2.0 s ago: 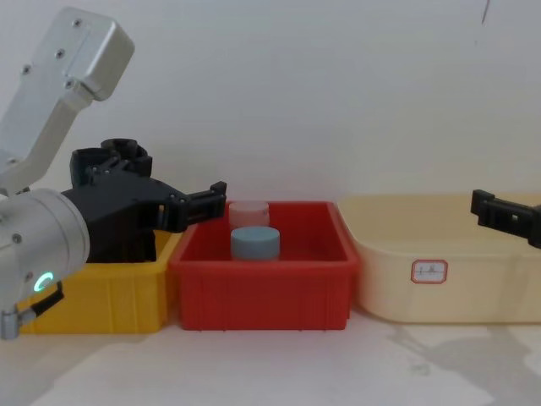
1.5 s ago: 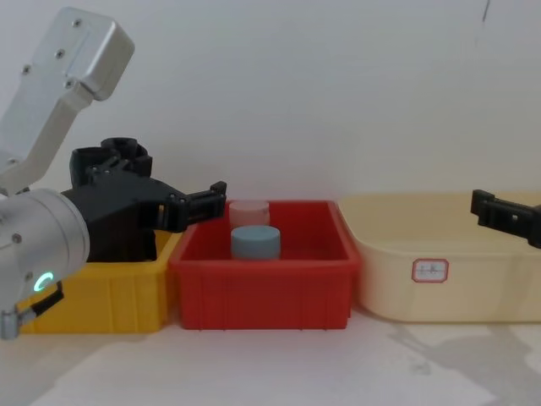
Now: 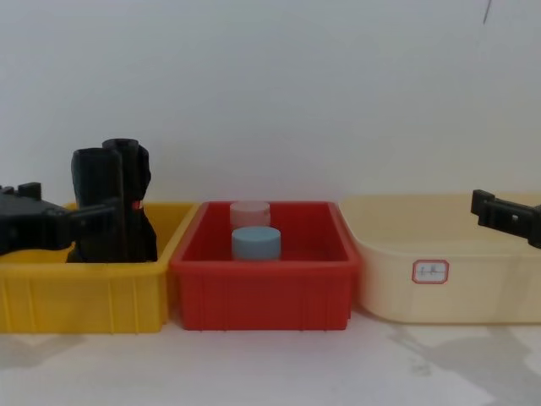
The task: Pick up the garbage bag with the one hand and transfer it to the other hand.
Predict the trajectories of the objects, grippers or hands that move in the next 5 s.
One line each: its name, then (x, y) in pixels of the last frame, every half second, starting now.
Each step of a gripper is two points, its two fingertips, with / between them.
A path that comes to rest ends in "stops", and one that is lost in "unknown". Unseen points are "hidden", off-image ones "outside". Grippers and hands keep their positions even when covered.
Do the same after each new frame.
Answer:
black garbage bag roll: (99, 230) (99, 230) (99, 230) (99, 230) (99, 230) (96, 230) (95, 220) (117, 185) (154, 138) (190, 91) (250, 95)
robot's left gripper: (47, 189)/(123, 206) (28, 175)/(102, 186) (37, 175)/(106, 185) (62, 189)/(126, 200) (72, 192)/(134, 204) (86, 194)/(125, 201) (91, 194)/(122, 199) (96, 134)/(122, 139) (115, 39)/(141, 43) (180, 48)/(205, 46) (247, 68)/(271, 63)
robot's right gripper: (473, 193)/outside (473, 193)/outside (473, 193)/outside (473, 193)/outside (473, 193)/outside (473, 193)/outside (472, 189)/outside (438, 132)/(510, 121) (395, 102)/(461, 87) (351, 122)/(412, 93) (297, 144)/(357, 103)

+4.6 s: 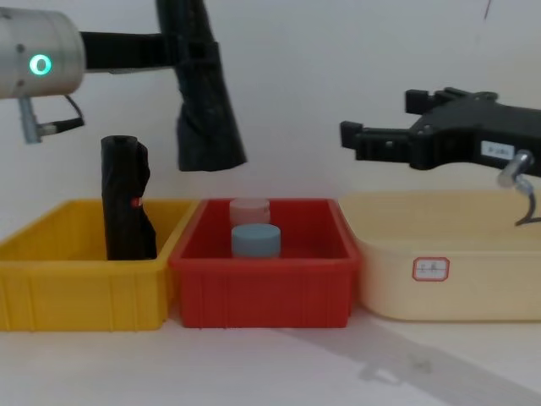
black garbage bag roll: (198, 81) (263, 99) (282, 102) (296, 105) (312, 112) (324, 118) (329, 119) (333, 120) (338, 121) (349, 122) (364, 125)
robot's left gripper: (191, 52)/(215, 49) (255, 69)/(279, 64) (281, 73)/(306, 68) (292, 74)/(317, 69) (309, 82)/(334, 76) (324, 86)/(349, 80) (327, 87)/(352, 81) (324, 89)/(362, 80) (309, 87)/(369, 71) (286, 63)/(345, 41) (246, 40)/(305, 14)
robot's right gripper: (342, 125)/(404, 93) (288, 148)/(348, 106) (285, 166)/(345, 123) (306, 176)/(364, 136) (291, 178)/(351, 142) (291, 183)/(345, 154) (300, 180)/(334, 162) (300, 179)/(335, 162) (308, 162)/(343, 148) (321, 146)/(357, 136) (336, 144)/(372, 135)

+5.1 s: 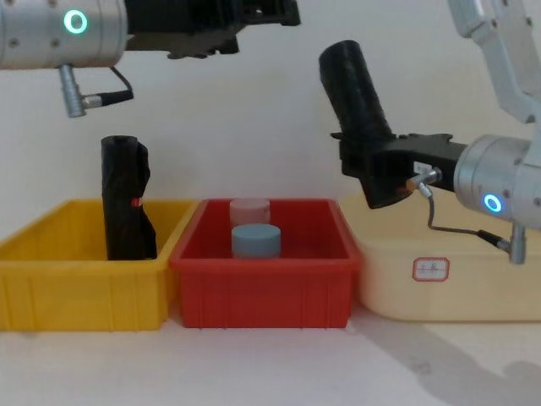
black garbage bag roll: (367, 125) (406, 193) (434, 242) (444, 260) stops
robot's left gripper: (238, 37)/(296, 10) (189, 33)/(245, 3) (160, 37)/(215, 9) (151, 39)/(206, 11) (149, 39)/(204, 11) (138, 53)/(193, 27) (126, 70)/(181, 47) (123, 74)/(178, 53) stops
robot's right gripper: (342, 144)/(378, 136) (392, 142)/(427, 134) (406, 141)/(463, 129) (410, 142)/(473, 128) (368, 164)/(428, 150) (297, 178)/(357, 163) (261, 176)/(323, 162) (250, 206)/(311, 189) (240, 224)/(300, 209) (231, 228)/(290, 216) (231, 240)/(289, 229)

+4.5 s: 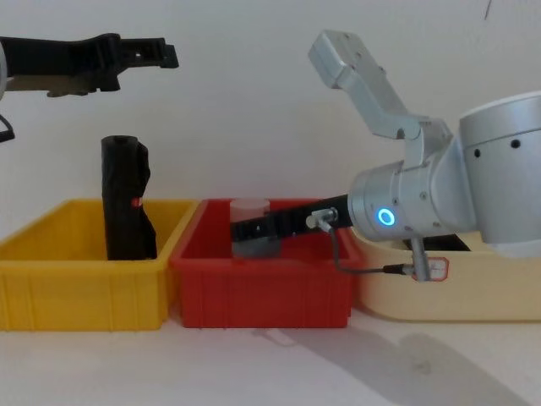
toothpick jar with blue lid: (256, 266) (258, 265) (263, 261) (286, 228) (354, 151) (431, 109) (491, 170) (532, 247) stops
robot's left gripper: (121, 76)/(177, 55) (121, 76)/(177, 55) (121, 76)/(177, 55) (121, 76)/(177, 55) (121, 76)/(177, 55) (121, 76)/(177, 55) (121, 76)/(177, 55) (121, 76)/(177, 55) (139, 73)/(191, 48) (163, 83)/(213, 54) (171, 86)/(220, 56)
robot's right gripper: (231, 228)/(290, 216) (231, 240)/(289, 229) (236, 241)/(280, 233) (249, 221)/(287, 216) (326, 118)/(364, 120) (413, 66)/(454, 69) (443, 70)/(500, 70) (450, 71)/(514, 70) (429, 70)/(494, 67) (400, 86)/(468, 80) (387, 92)/(456, 86)

